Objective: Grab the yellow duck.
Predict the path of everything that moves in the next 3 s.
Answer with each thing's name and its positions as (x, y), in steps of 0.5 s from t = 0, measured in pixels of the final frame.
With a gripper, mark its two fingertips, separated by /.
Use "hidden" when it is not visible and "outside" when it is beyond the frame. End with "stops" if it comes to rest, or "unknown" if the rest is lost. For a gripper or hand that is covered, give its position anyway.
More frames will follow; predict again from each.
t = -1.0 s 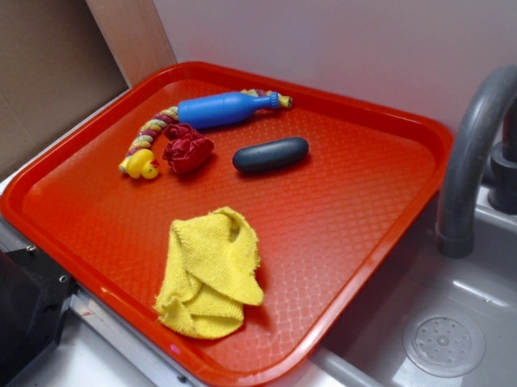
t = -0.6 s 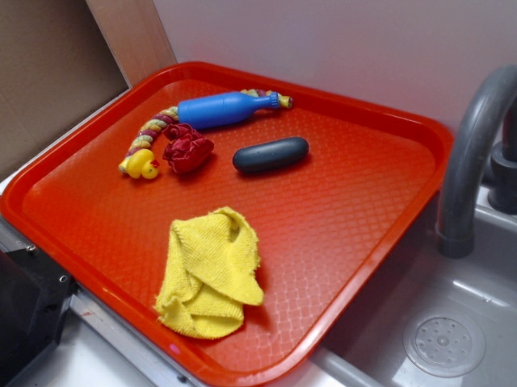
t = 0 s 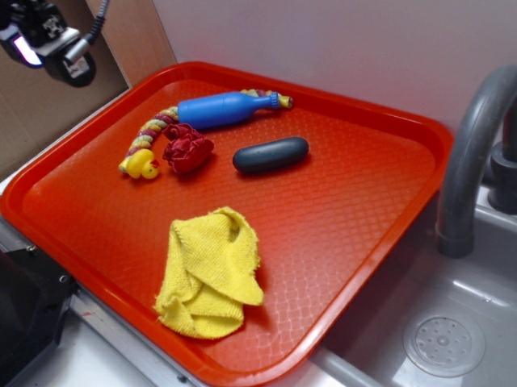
yellow rubber duck: (142, 164) (142, 164) (142, 164) (143, 167) (141, 167) (120, 146) (86, 78)
robot's right gripper: (52, 55)/(88, 69) (93, 87)/(133, 107) (126, 126)/(165, 152) (144, 152)/(181, 179) (145, 154)/(169, 171) (124, 145)/(150, 160) (93, 66)/(120, 74)

